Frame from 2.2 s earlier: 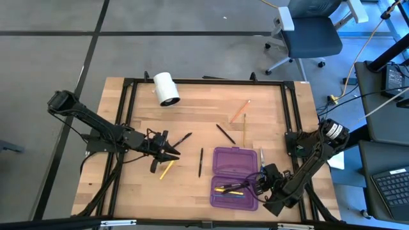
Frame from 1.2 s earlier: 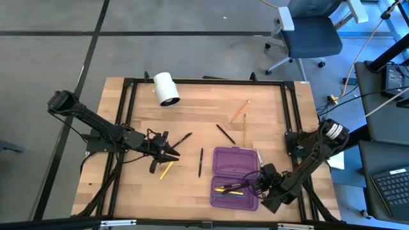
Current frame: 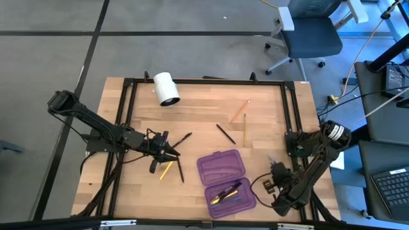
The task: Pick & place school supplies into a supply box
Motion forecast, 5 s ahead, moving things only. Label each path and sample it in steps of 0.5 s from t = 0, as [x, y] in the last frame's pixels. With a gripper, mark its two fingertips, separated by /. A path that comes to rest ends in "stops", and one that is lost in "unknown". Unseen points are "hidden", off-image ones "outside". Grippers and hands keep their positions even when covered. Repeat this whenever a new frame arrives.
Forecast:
blue-handled scissors: [277, 171] [252, 184] [227, 197] [228, 197] [228, 197] stops
yellow pen: [168, 168] [168, 168] [168, 168] [168, 168] [168, 168] [168, 168] [168, 168] [168, 168] [167, 167] [180, 170] [197, 174]
robot's left gripper: [180, 156]/[179, 159] [180, 155]/[180, 158] [181, 154]/[180, 157] [181, 153]/[180, 157] [182, 149]/[181, 156] [192, 155]/[191, 162] [174, 157]/[176, 161] [173, 160]/[175, 163] [171, 163]/[173, 165] [172, 164]/[172, 165] [183, 164]/[183, 164]
robot's right gripper: [278, 173]/[281, 172] [251, 191]/[251, 187] [241, 195]/[240, 191] [240, 196]/[239, 192] [244, 193]/[243, 182] [258, 182]/[260, 170] [262, 169]/[263, 159] [261, 162]/[263, 152] stops

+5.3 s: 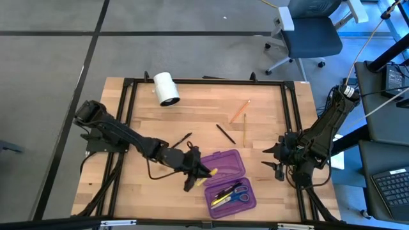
yellow pen: [207, 177] [223, 187] [224, 193] [222, 194] [221, 190] stops
short black pen: [226, 134] [226, 134] [226, 134] [226, 134] [226, 134] [226, 134] [226, 134] [226, 134] [226, 134] [229, 146] [234, 164]
robot's left gripper: [212, 173]/[211, 174] [229, 181]/[229, 182] [229, 191]/[230, 192] [227, 191]/[227, 193] [227, 191]/[228, 195] [218, 183]/[217, 187] [212, 168]/[211, 173] [205, 161]/[205, 165] [203, 160]/[203, 163] stops
robot's right gripper: [261, 162]/[263, 152] [261, 162]/[263, 152] [262, 161]/[263, 152] [262, 161]/[263, 151] [261, 162]/[263, 152] [255, 160]/[257, 151] [242, 147]/[245, 138] [231, 142]/[234, 134] [231, 142]/[233, 135] [232, 139]/[232, 137] [235, 143]/[235, 142]

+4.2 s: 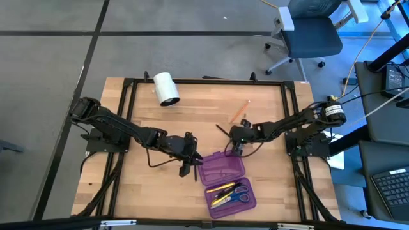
short black pen: [226, 134] [231, 153] [236, 172] [238, 184] [235, 187] [232, 189] [230, 190] stops
robot's left gripper: [203, 160]/[203, 163] [203, 160]/[203, 163] [199, 159]/[199, 162] [199, 157]/[200, 160] [200, 157]/[200, 160] [200, 150]/[201, 155] [196, 165]/[197, 171] [196, 164]/[198, 169] [187, 152]/[191, 154] [191, 153]/[195, 156] [190, 155]/[195, 157]
robot's right gripper: [231, 140]/[233, 136] [233, 138]/[233, 137] [240, 163]/[240, 162] [243, 187]/[242, 185] [239, 191]/[238, 190] [245, 192]/[242, 185] [246, 181]/[244, 172] [247, 180]/[244, 171] stops

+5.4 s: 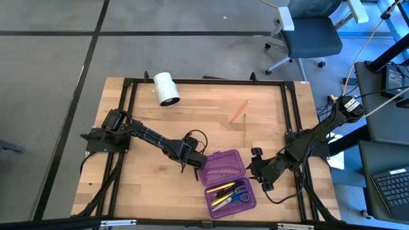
slim black pen: [195, 167] [195, 167] [191, 167] [179, 168] [178, 166] [196, 173] [219, 181] [222, 190] [222, 193] stops
robot's left gripper: [191, 156]/[195, 158] [191, 157]/[196, 159] [190, 159]/[192, 160] [183, 162]/[184, 163] [184, 161]/[184, 162] [191, 164]/[191, 164] [229, 179]/[229, 180] [234, 188]/[234, 188] [229, 190]/[229, 190] [229, 189]/[229, 192] [203, 146]/[204, 149]
robot's right gripper: [249, 178]/[246, 169] [249, 177]/[247, 169] [250, 177]/[247, 169] [250, 177]/[248, 169] [249, 177]/[248, 169] [250, 177]/[248, 168] [253, 174]/[252, 165] stops

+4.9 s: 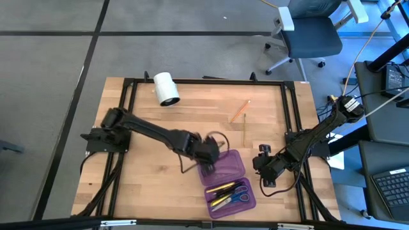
black click pen: hidden [181, 141] [181, 141] [181, 141] [181, 141] [181, 141] [182, 142] [184, 143] [196, 156] [214, 177] [221, 188]
robot's left gripper: [209, 156]/[210, 159] [196, 130]/[197, 132] [195, 127]/[199, 133] [185, 128]/[190, 135] [185, 133]/[190, 139] [185, 134]/[189, 140] [187, 136]/[189, 139] [188, 137]/[188, 138] [202, 141]/[202, 142] [232, 173]/[232, 174] [233, 190]/[233, 191]

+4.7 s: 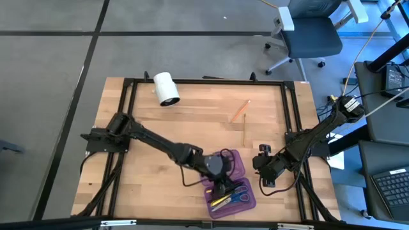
purple supply box: [226, 183] [226, 183] [223, 182] [217, 180] [213, 179] stops
blue-handled scissors: [232, 199] [232, 199] [228, 197] [220, 193] [216, 195] stops
yellow pen: [220, 188] [220, 188] [217, 186] [210, 183] [207, 182] stops
slim black pen: [222, 195] [222, 195] [217, 193] [210, 189] [206, 189] stops
short black pen: [228, 190] [228, 190] [223, 188] [216, 185] [212, 185] stops
black click pen: [221, 186] [221, 190] [217, 190] [210, 187] [206, 188] [205, 190] [204, 194] [204, 198] stops
yellow mechanical pencil: [223, 199] [223, 199] [218, 197] [211, 192] [207, 192] stops
thick black marker: [229, 190] [229, 190] [225, 188] [218, 185] [215, 185] stops
robot's left gripper: [232, 183]/[232, 184] [231, 190]/[231, 191] [223, 186]/[223, 187] [219, 182]/[219, 183] [214, 183]/[214, 184] [216, 184]/[216, 185] [215, 186]/[215, 188] [212, 168]/[212, 172] [200, 149]/[200, 153] [184, 142]/[184, 146] [181, 137]/[181, 141]
robot's right gripper: [255, 173]/[255, 165] [255, 173]/[255, 165] [255, 173]/[255, 165] [255, 173]/[255, 165] [255, 173]/[255, 165] [255, 173]/[255, 165] [255, 173]/[255, 165] [252, 161]/[254, 154] [244, 141]/[249, 135] [246, 116]/[253, 113] [247, 111]/[254, 109]

